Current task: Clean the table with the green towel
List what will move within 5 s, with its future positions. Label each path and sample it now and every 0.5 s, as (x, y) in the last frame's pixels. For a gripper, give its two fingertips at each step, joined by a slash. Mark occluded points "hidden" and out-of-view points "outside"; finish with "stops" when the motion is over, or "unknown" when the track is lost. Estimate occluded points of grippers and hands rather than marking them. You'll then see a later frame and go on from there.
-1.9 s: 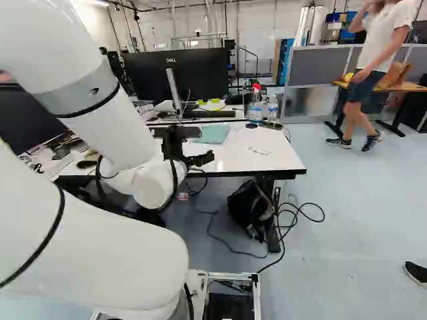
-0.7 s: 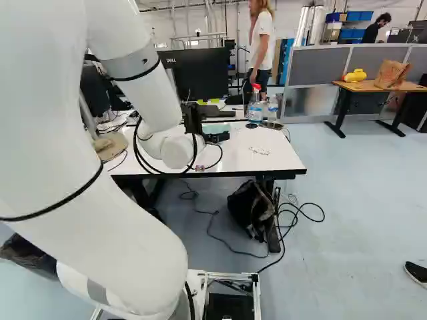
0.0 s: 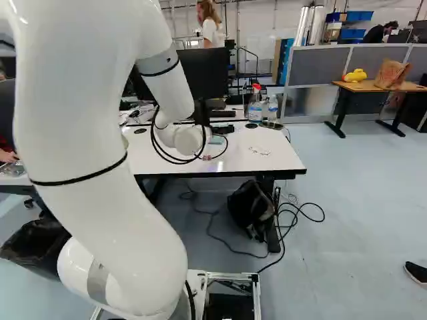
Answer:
green towel: (211, 133) (211, 133) (211, 133) (211, 133) (211, 133) (211, 134) (211, 134) (217, 131) (224, 126) (230, 125) (235, 125)
robot's right gripper: (207, 127)/(233, 128) (209, 123)/(233, 124) (210, 126)/(233, 127) (209, 129)/(230, 130) (205, 133)/(226, 133) (208, 134)/(224, 134) (215, 134)/(217, 134) (217, 129)/(220, 129) (226, 121)/(228, 122) (234, 119)/(237, 119) (241, 119)/(243, 119)

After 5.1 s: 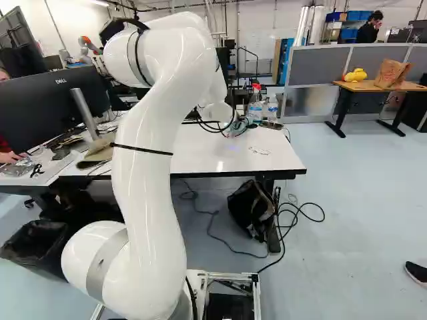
green towel: (236, 125) (237, 127) (237, 129) (238, 129) (240, 128) (238, 126) (228, 125) (226, 126) (229, 128) (238, 127) (243, 125)
robot's right gripper: (241, 120)/(243, 120) (240, 125)/(243, 125) (239, 129)/(242, 130) (240, 132)/(242, 132) (242, 130)/(245, 130) (239, 127)/(242, 127) (232, 125)/(234, 126) (228, 128)/(231, 128) (234, 129)/(236, 130) (241, 128)/(244, 128) (246, 125)/(248, 125)

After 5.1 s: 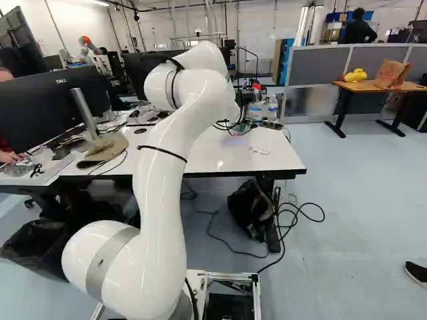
green towel: (244, 124) (239, 125) (234, 127) (231, 128) (231, 130) (230, 131) (230, 130) (231, 127) (230, 123) (228, 119) (228, 116)
robot's right gripper: (245, 125)/(248, 125) (239, 125)/(242, 125) (235, 128)/(238, 128) (234, 132)/(237, 132) (234, 130)/(237, 130) (232, 128)/(235, 128) (233, 131)/(236, 131) (234, 129)/(237, 129) (234, 121)/(236, 121) (232, 117)/(235, 117) (232, 114)/(235, 114)

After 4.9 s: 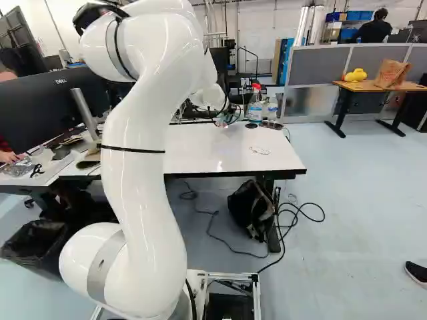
green towel: (227, 116) (231, 115) (234, 115) (235, 120) (235, 124) (234, 125) (234, 125) (233, 126) (231, 128) (235, 127) (234, 126)
robot's right gripper: (232, 115)/(235, 115) (234, 113)/(237, 113) (238, 112)/(241, 112) (238, 117)/(241, 118) (238, 123)/(241, 123) (238, 125)/(241, 125) (238, 123)/(241, 123) (237, 125)/(239, 126) (235, 129)/(238, 129) (239, 129)/(242, 129) (239, 126)/(241, 126)

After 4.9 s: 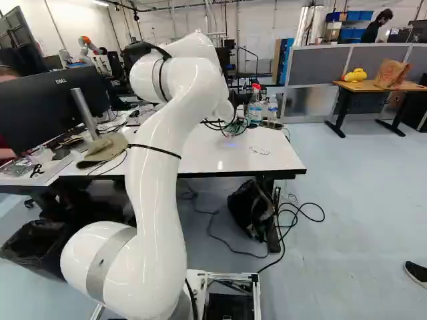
green towel: (236, 126) (229, 125) (225, 127) (228, 129) (229, 130) (229, 131) (231, 132) (233, 131) (237, 130) (245, 132) (255, 135)
robot's right gripper: (239, 126)/(242, 126) (233, 125)/(236, 125) (230, 128)/(233, 128) (233, 130)/(235, 131) (232, 127)/(235, 127) (232, 127)/(235, 127) (235, 131)/(238, 131) (235, 130)/(238, 131) (238, 127)/(241, 128) (246, 130)/(250, 130) (257, 132)/(260, 133)

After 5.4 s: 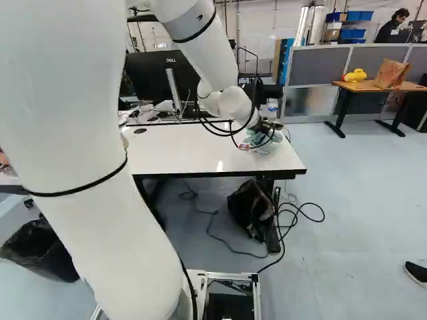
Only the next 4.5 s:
green towel: (263, 137) (266, 139) (266, 145) (265, 147) (264, 149) (268, 147) (270, 145) (263, 142) (256, 144) (254, 147)
robot's right gripper: (266, 135)/(269, 135) (267, 136)/(271, 136) (266, 142)/(270, 143) (265, 149)/(269, 150) (265, 151)/(268, 151) (268, 152)/(271, 153) (270, 148)/(273, 149) (262, 145)/(265, 145) (254, 146)/(257, 146) (258, 150)/(261, 151)

